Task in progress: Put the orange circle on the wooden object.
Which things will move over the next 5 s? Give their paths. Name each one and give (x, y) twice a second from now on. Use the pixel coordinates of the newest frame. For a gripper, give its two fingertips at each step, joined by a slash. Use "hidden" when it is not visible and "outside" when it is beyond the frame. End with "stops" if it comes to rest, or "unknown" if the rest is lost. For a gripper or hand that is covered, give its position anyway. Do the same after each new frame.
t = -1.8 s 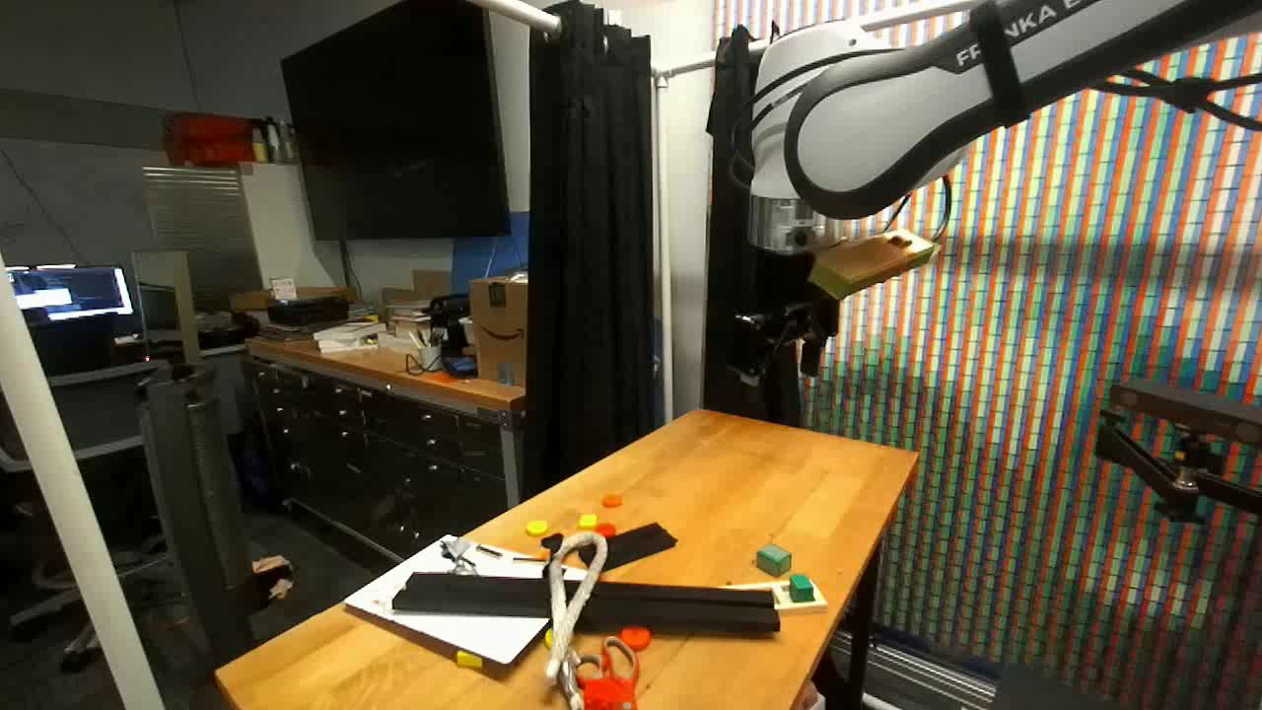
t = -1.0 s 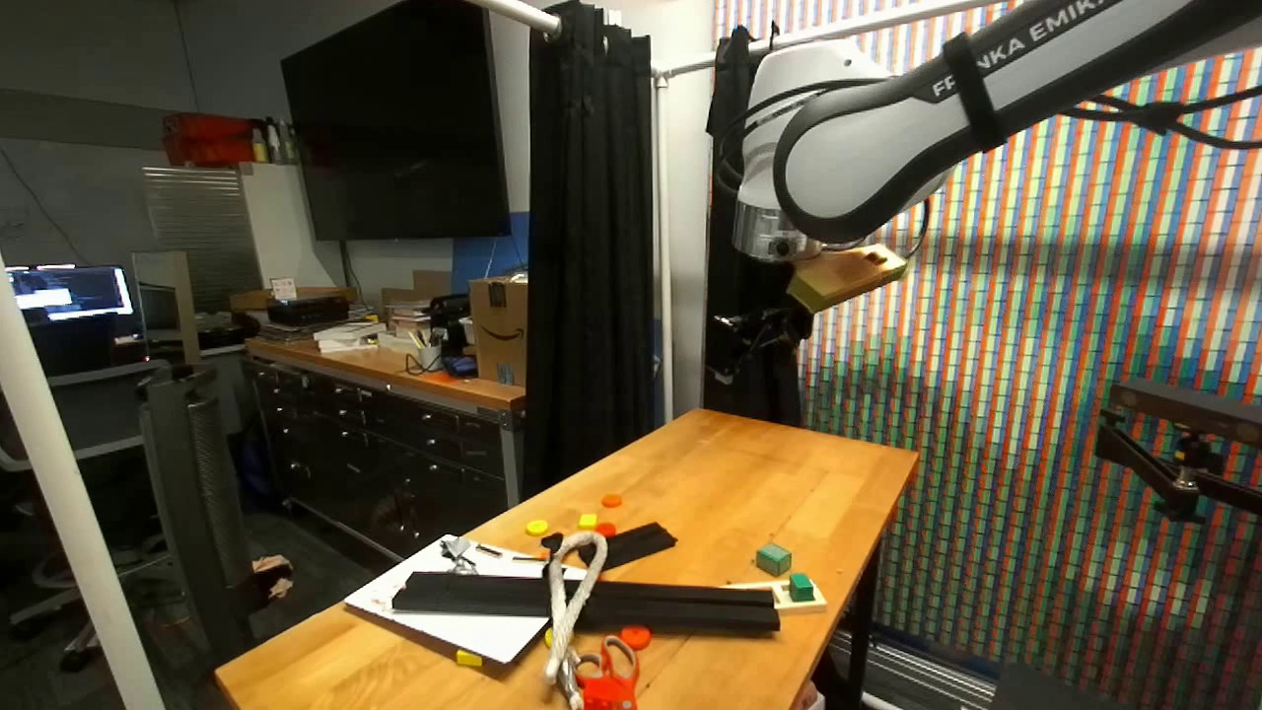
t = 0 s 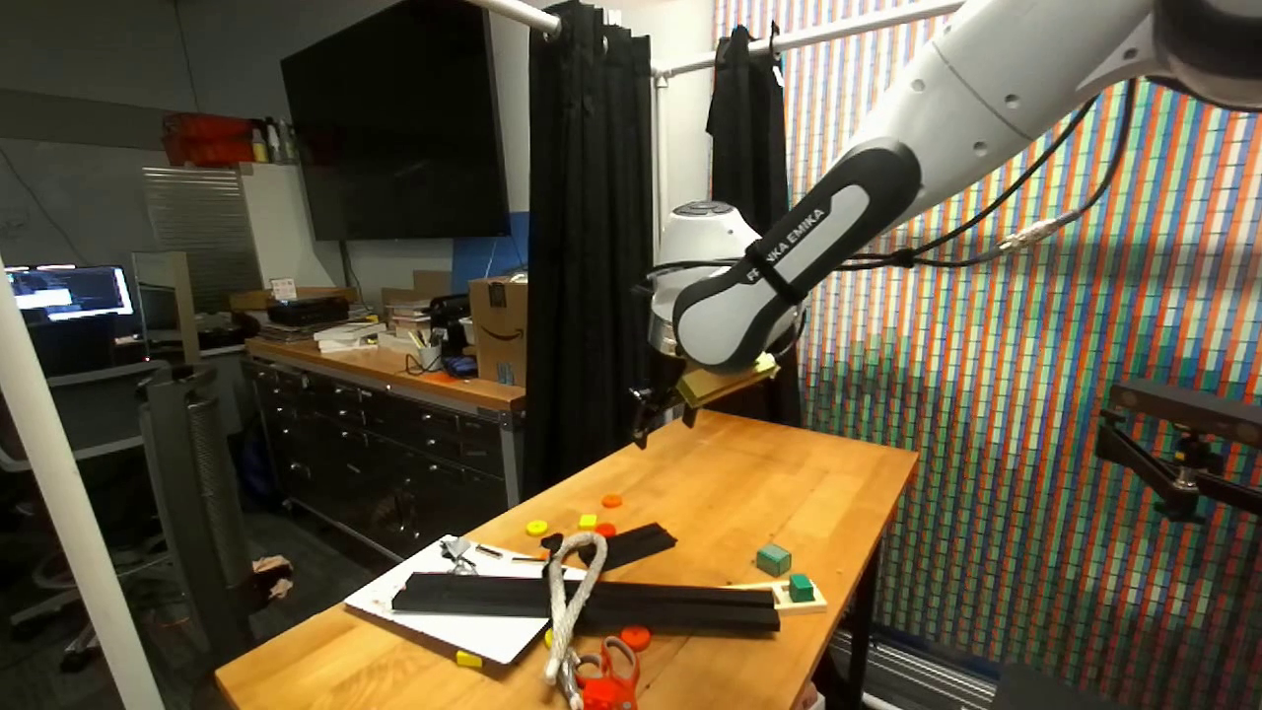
gripper: (686, 424)/(642, 445) (652, 457)/(606, 473) (641, 473)/(597, 490) (644, 488)/(604, 505) (644, 492)/(605, 508) (645, 494)/(608, 510) (663, 496)/(625, 511) (653, 497)/(615, 510) (621, 509)/(584, 521) (612, 522)/(575, 536) (613, 523)/(574, 538)

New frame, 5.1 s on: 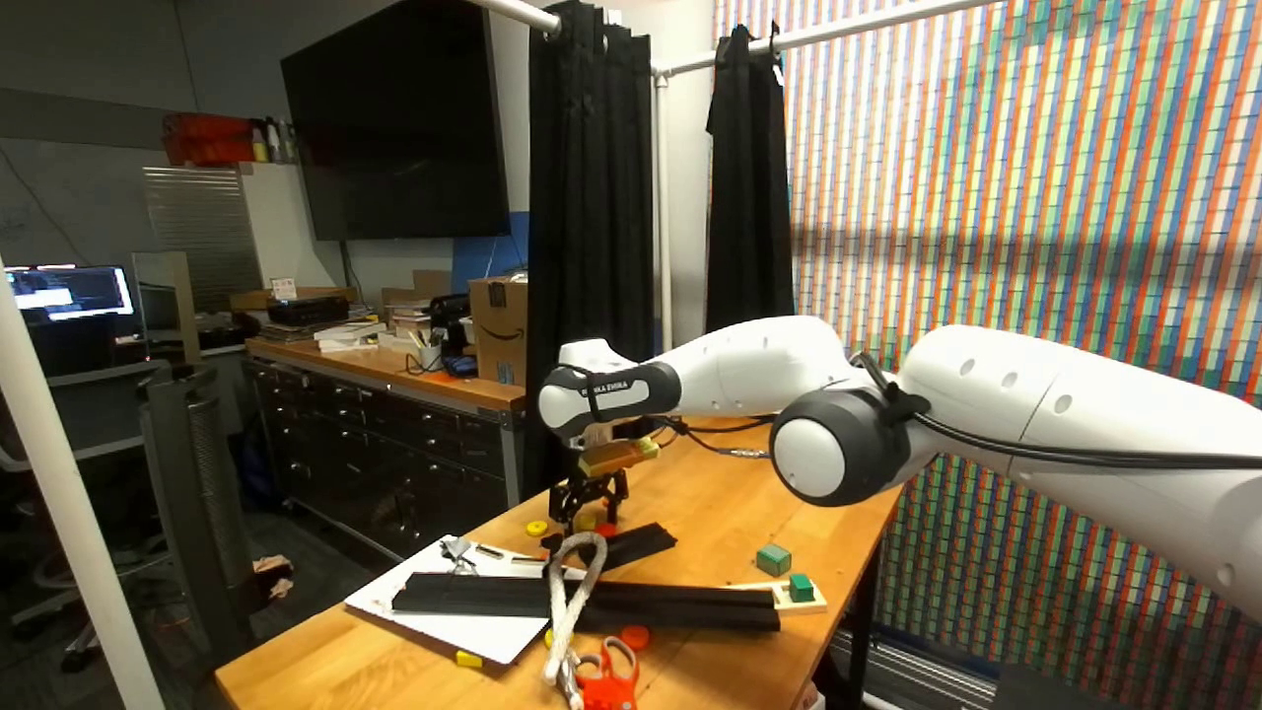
orange disc: (605, 529) (605, 529) (605, 529) (607, 529) (603, 513) (576, 504) (539, 531) (502, 562) (477, 590) (465, 643) hidden
gripper: (614, 523)/(574, 539) (623, 520)/(582, 536) (627, 520)/(591, 535) (617, 525)/(599, 532) (615, 509)/(596, 516) (588, 495)/(569, 503) (547, 522)/(528, 533) (506, 547)/(486, 563) (487, 576)/(465, 594) (474, 629)/(449, 653) outside

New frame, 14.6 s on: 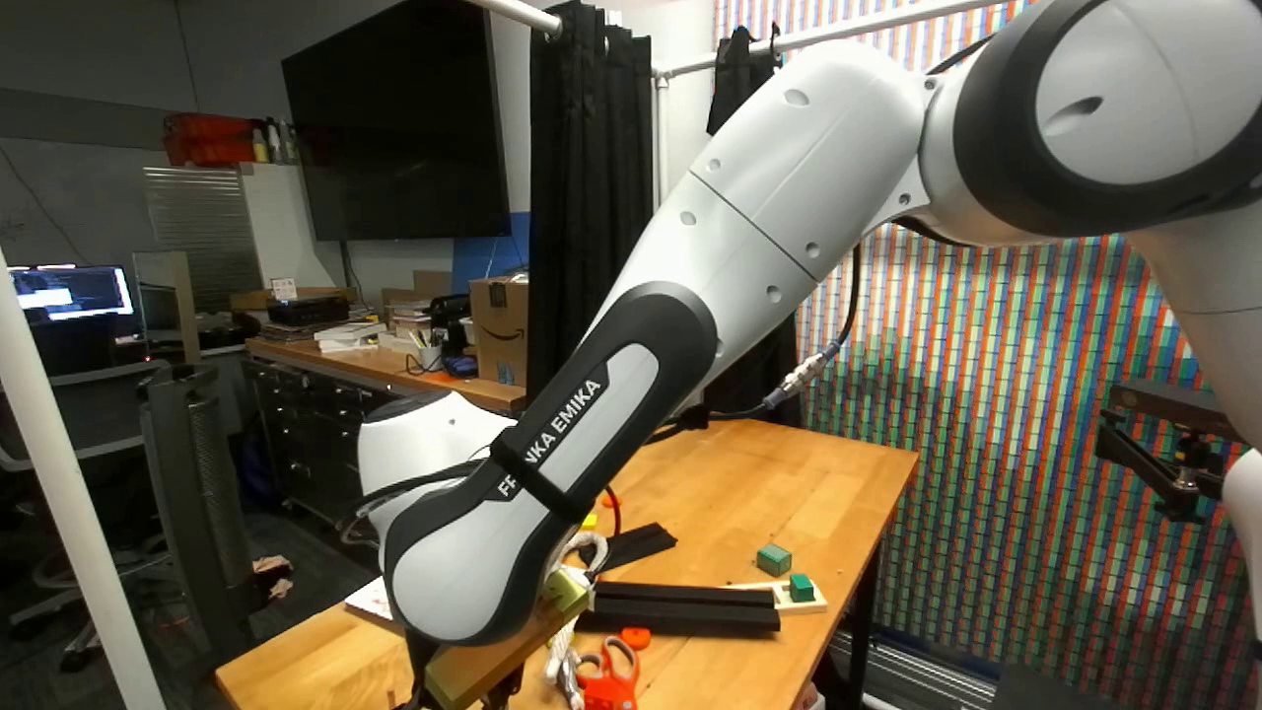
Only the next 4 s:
gripper: outside outside outside outside outside (559, 636)/(492, 691) (633, 499)/(570, 538) (755, 431)/(693, 457) (863, 415)/(823, 439)

